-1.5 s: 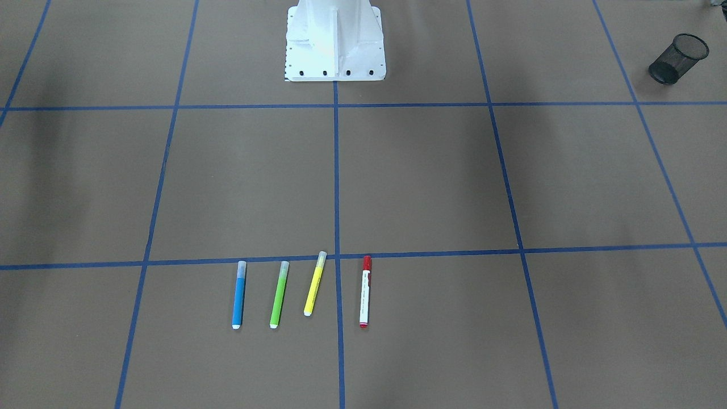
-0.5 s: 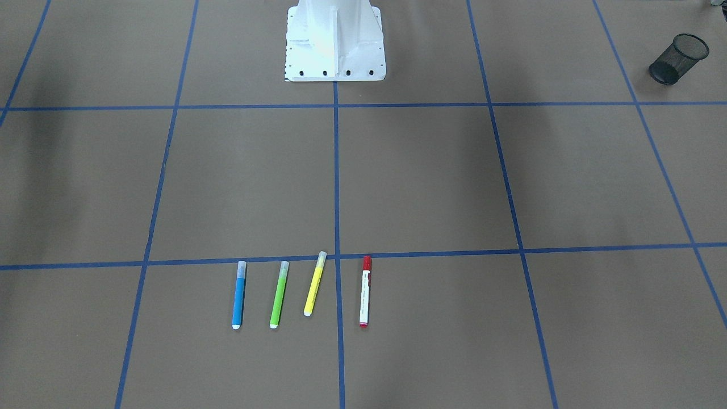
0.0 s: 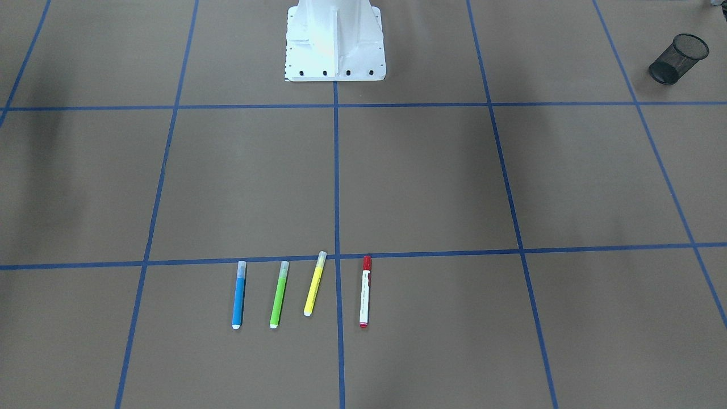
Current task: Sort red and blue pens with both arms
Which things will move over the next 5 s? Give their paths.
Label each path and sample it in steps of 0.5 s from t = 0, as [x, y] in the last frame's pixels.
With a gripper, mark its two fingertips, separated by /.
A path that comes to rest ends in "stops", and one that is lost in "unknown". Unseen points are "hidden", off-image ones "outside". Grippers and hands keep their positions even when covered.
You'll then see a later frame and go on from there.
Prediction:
robot's left gripper: outside outside outside/[722, 117] [691, 160]/[648, 149] [551, 177]/[508, 164] [471, 223]/[430, 210] [410, 258]/[371, 245] [386, 271]/[351, 260] [380, 273]/[353, 264] [376, 272]/[354, 264] [368, 270]/[361, 267]
robot's right gripper: outside outside outside [17, 160]/outside [21, 161]/outside [29, 163]/outside [34, 164]/outside [36, 166]/outside [39, 170]/outside stops

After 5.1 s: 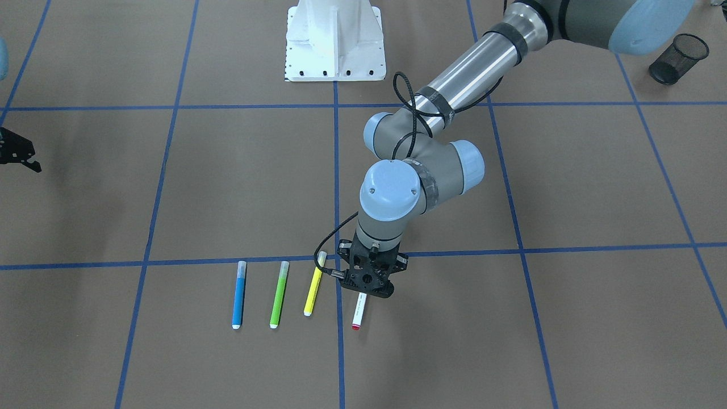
red-capped white marker: [362, 295] [462, 291] [552, 286] hidden hidden hidden hidden hidden [709, 18] [697, 34] [683, 52]
robot's left gripper: [372, 271]/[365, 269] [439, 268]/[431, 266] [566, 259]/[559, 257] outside/[719, 218] outside outside outside [725, 4]/[721, 6] outside outside/[707, 1] [718, 9]/[706, 18]
robot's right gripper: [39, 171]/outside [41, 188]/outside [70, 202]/[21, 219] [85, 204]/[36, 222] [115, 208]/[69, 224] [132, 205]/[87, 220] [161, 207]/[117, 220] [190, 218]/[146, 227] [204, 226]/[160, 233] [207, 231]/[163, 238] [213, 236]/[170, 243]

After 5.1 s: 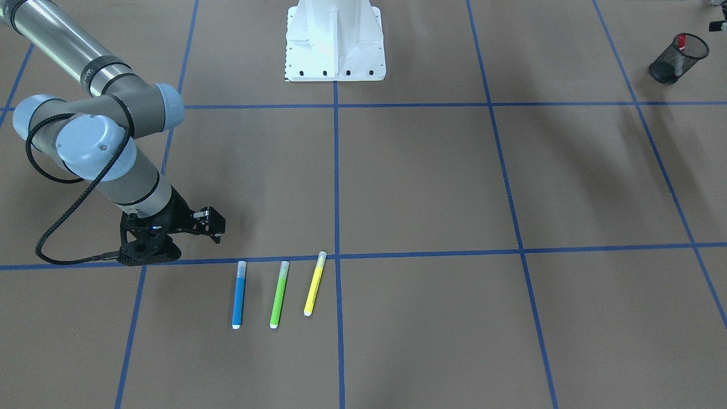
blue marker: [239, 295] [239, 295] [239, 295] [239, 295] [239, 295] [223, 297] [185, 302] [147, 307] hidden hidden hidden
robot's left gripper: [724, 18]/[710, 27] outside outside outside outside outside outside outside outside outside outside/[715, 165]
robot's right gripper: [218, 240]/[174, 246] [237, 256]/[193, 259] [248, 272]/[206, 268] [253, 279]/[215, 275] [260, 273]/[229, 271] [255, 272]/[237, 271] [246, 272]/[239, 271] [193, 276]/[186, 275] [57, 279]/[49, 279] outside outside

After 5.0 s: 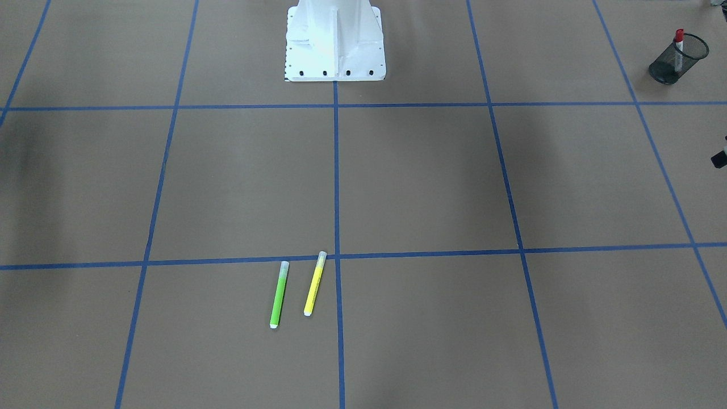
robot's left gripper: outside/[714, 165] [711, 184]/[670, 176] [704, 185]/[662, 175] [693, 178]/[651, 167] [691, 175]/[648, 163] [690, 171]/[647, 158] [689, 164]/[645, 150] [690, 161]/[646, 148] [691, 159]/[648, 147] [695, 161]/[654, 152] [726, 170]/[679, 168]

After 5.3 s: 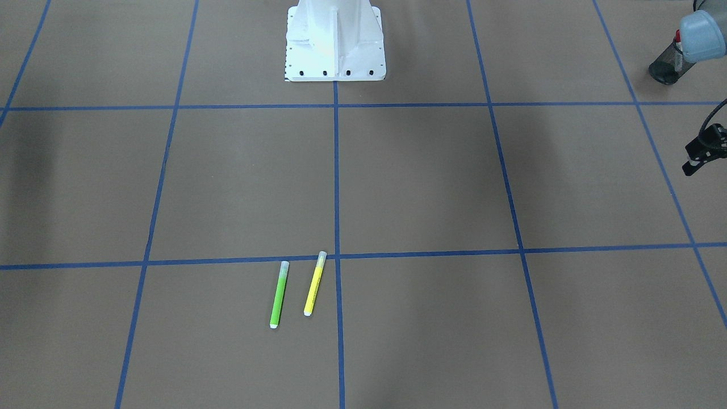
robot's left gripper: outside/[687, 173] [715, 173]/[671, 166] stops

